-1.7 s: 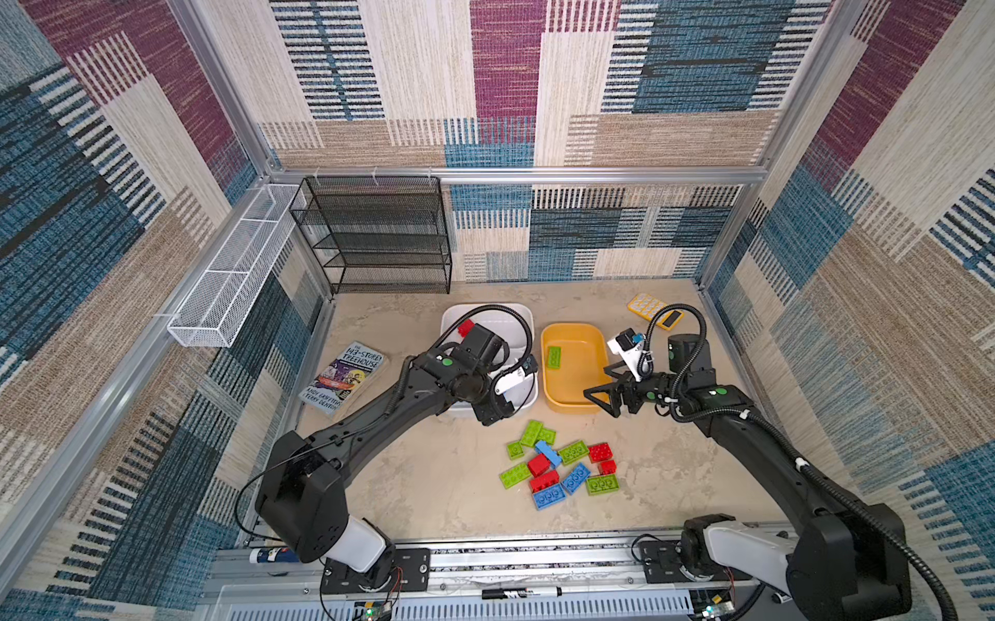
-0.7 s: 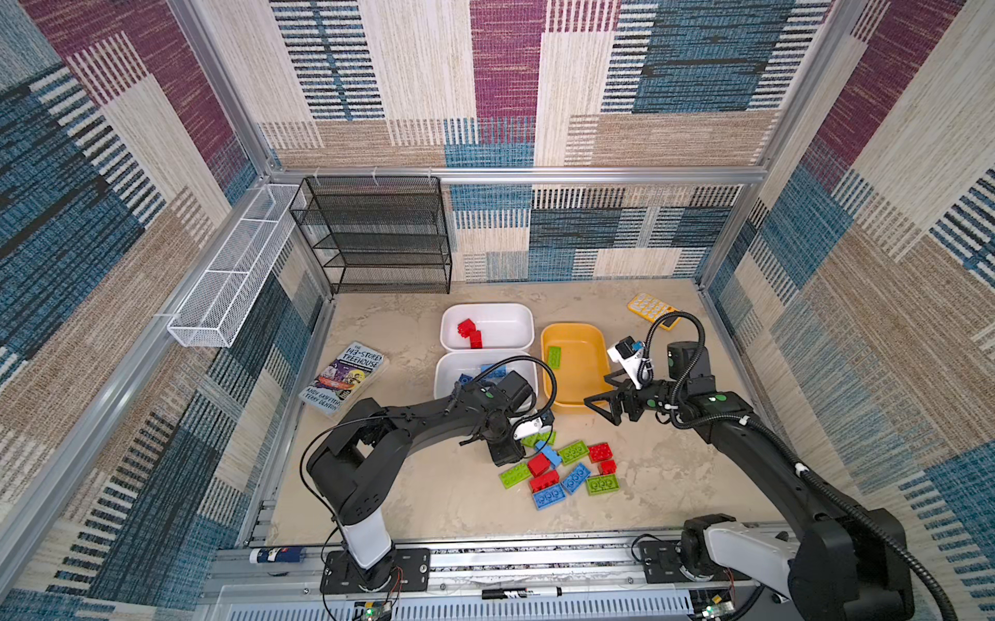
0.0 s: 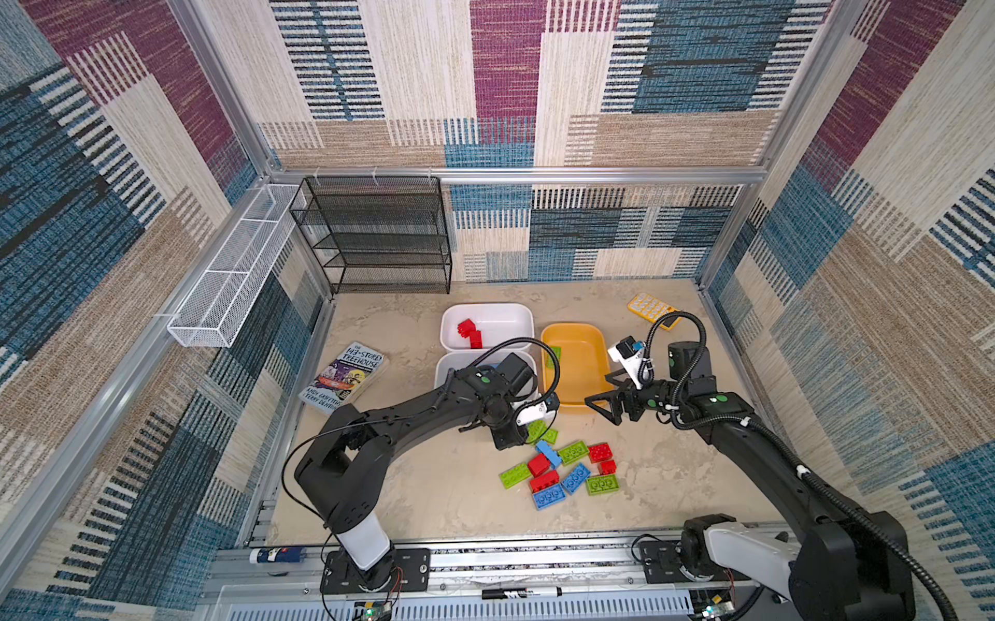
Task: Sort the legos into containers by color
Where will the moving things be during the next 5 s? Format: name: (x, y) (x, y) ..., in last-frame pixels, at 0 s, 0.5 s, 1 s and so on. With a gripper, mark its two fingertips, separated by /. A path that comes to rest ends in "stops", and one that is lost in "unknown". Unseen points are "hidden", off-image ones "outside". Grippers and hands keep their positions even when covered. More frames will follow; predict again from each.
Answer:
long green lego: (516, 474) (516, 474) (516, 474) (516, 474) (516, 474) (516, 474) hidden (515, 475) hidden hidden (557, 382)
robot's left gripper: (517, 429)/(522, 442) (528, 374)/(534, 385) (558, 357)/(566, 366) (555, 359)/(569, 376) (520, 368)/(537, 392) (498, 436)/(515, 461) (510, 456)/(525, 483) (516, 463)/(525, 481) (517, 456)/(522, 468) (541, 380)/(548, 391) (560, 358)/(574, 371)
robot's right gripper: (586, 400)/(606, 378) (587, 396)/(608, 374) (592, 389)/(616, 368) (594, 388)/(618, 368) (593, 389)/(616, 369) (591, 392)/(613, 372) (591, 394)/(613, 374) (592, 395)/(613, 374) (591, 395)/(612, 375) (592, 387)/(615, 367) (596, 384)/(621, 364)

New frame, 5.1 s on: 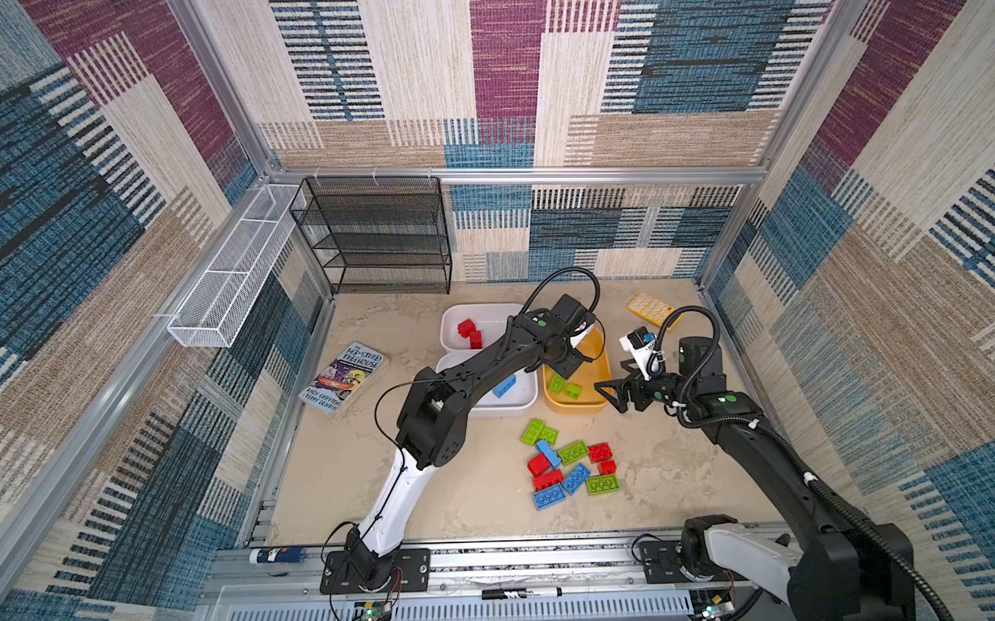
long green lego: (532, 433) (532, 433) hidden hidden hidden hidden hidden hidden hidden (578, 369) (578, 369)
robot's left gripper: (558, 352)/(576, 368) (537, 383)/(560, 399) (521, 427)/(545, 439) (522, 424)/(543, 433) (528, 430)/(543, 437) (536, 416)/(547, 422) (563, 373)/(574, 379) (569, 362)/(584, 368) (533, 354)/(565, 364) (498, 371)/(527, 374) (491, 378)/(517, 377)
robot's right gripper: (596, 385)/(621, 365) (594, 389)/(619, 369) (594, 393)/(618, 373) (594, 394)/(618, 374) (594, 395)/(617, 375) (594, 394)/(618, 374) (597, 389)/(623, 368) (598, 383)/(624, 362) (582, 397)/(603, 370) (557, 430)/(572, 401) (550, 442)/(558, 416)

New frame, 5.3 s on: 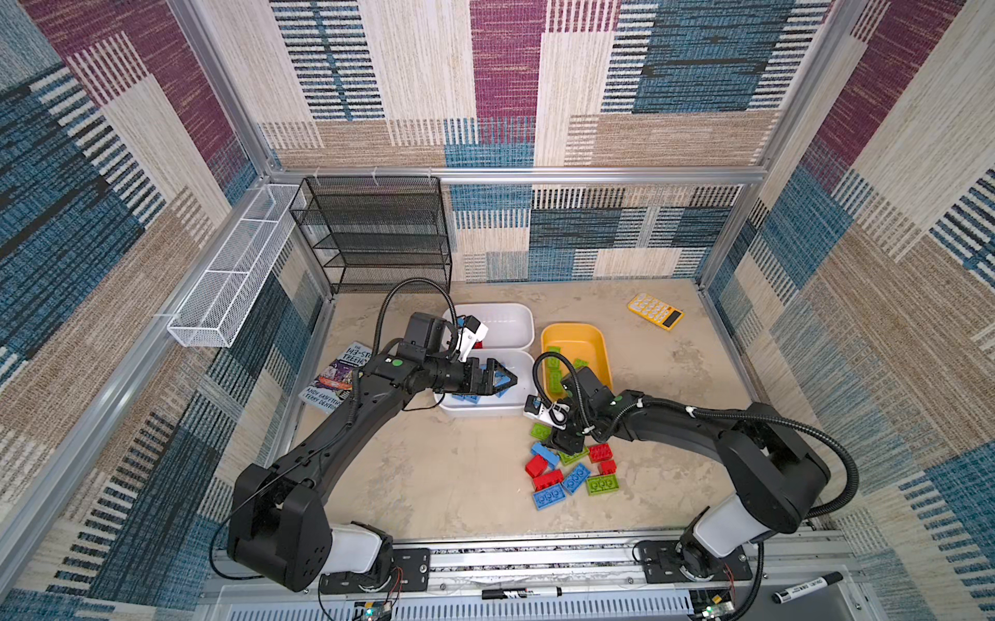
long green lego: (544, 433) (542, 431) (540, 419) hidden hidden hidden (572, 348) (572, 348) (572, 348) (572, 348) hidden
narrow blue lego: (544, 455) (544, 455) (544, 455) (544, 455) (544, 455) (544, 455) (544, 455) (543, 452) (541, 440) (537, 423) (522, 369)
robot's left gripper: (489, 381)/(516, 380) (488, 384)/(515, 383) (487, 382)/(514, 381) (486, 377)/(513, 376) (484, 376)/(511, 375) (474, 376)/(501, 372) (472, 377)/(498, 372) (471, 379)/(497, 374) (470, 379)/(496, 375) (464, 380)/(491, 375) (458, 372)/(485, 366)
robot's right gripper: (544, 445)/(550, 420) (542, 444)/(545, 428) (536, 426)/(540, 413) (566, 365)/(573, 355) (560, 349)/(571, 337) (546, 389)/(560, 367) (550, 463)/(558, 436) (549, 460)/(554, 440) (541, 455)/(545, 438) (535, 437)/(538, 427) (520, 376)/(525, 367)

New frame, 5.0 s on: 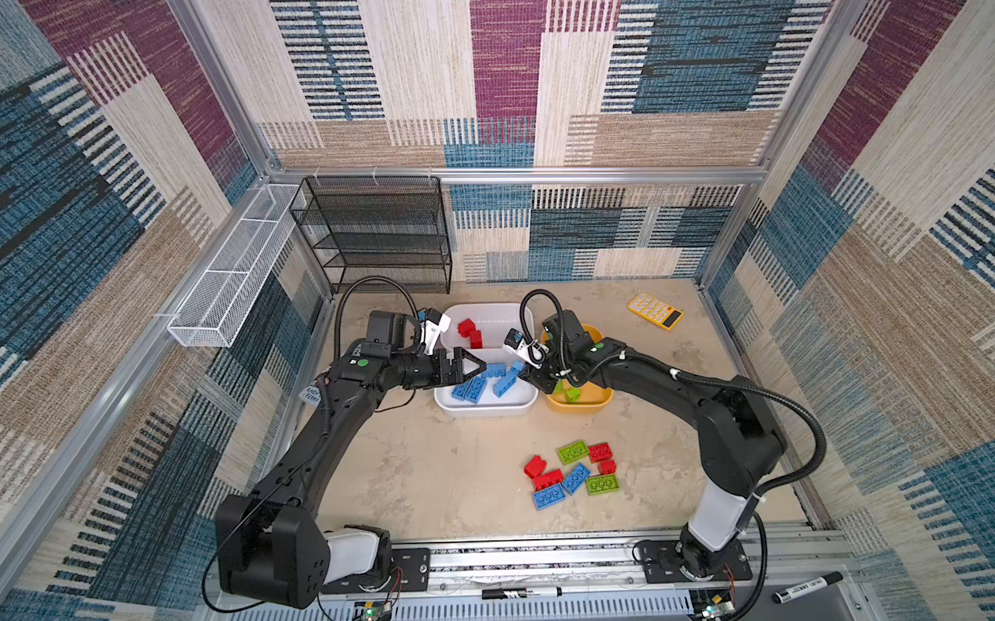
small red lego: (535, 466) (535, 466) (535, 466) (535, 466) hidden hidden hidden hidden hidden hidden (519, 331)
robot's right gripper: (520, 376)/(525, 367) (513, 371)/(523, 352) (539, 418)/(547, 390) (543, 470)/(548, 437) (526, 474)/(540, 446) (528, 470)/(541, 450) (534, 465)/(544, 450) (518, 390)/(531, 378) (489, 330)/(500, 319) (481, 320)/(493, 309) (479, 329)/(496, 312)

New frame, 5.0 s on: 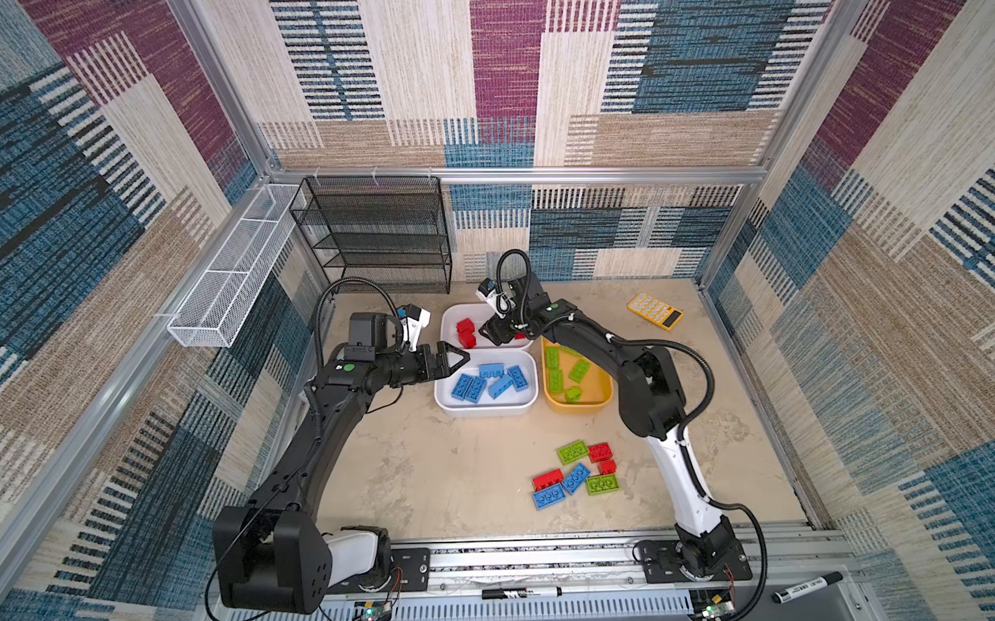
long red lego: (547, 480) (547, 480) (547, 480) (547, 480) (544, 477) (539, 474) (534, 468) (525, 456) (525, 456) (525, 456) (520, 438)
robot's right gripper: (481, 331)/(497, 314) (534, 406)/(542, 378) (562, 479)/(561, 447) (552, 486)/(550, 456) (545, 477)/(543, 450) (545, 487)/(542, 460) (536, 477)/(534, 463) (526, 409)/(527, 399) (530, 466)/(527, 434) (526, 468)/(525, 442) (522, 453)/(522, 439)

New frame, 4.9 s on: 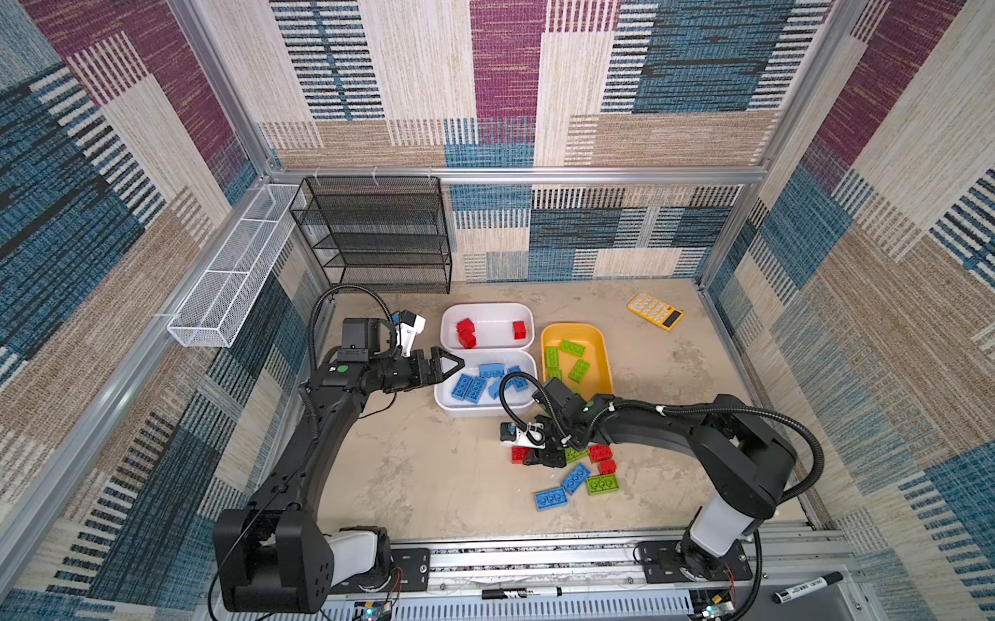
long red lego: (525, 455) (506, 391) (486, 327) stops
long blue lego: (550, 498) (550, 498) (550, 498) (550, 498) (550, 498) (550, 498) (547, 492) (504, 394) (496, 393) stops
robot's right gripper: (525, 463)/(525, 449) (508, 374)/(511, 361) (482, 329)/(487, 318) (486, 339)/(495, 315) (532, 444)/(534, 407) (555, 513)/(549, 475) (546, 500)/(544, 484) (510, 402)/(511, 388) (488, 401)/(489, 378) (536, 439)/(537, 406) (579, 469)/(581, 435)

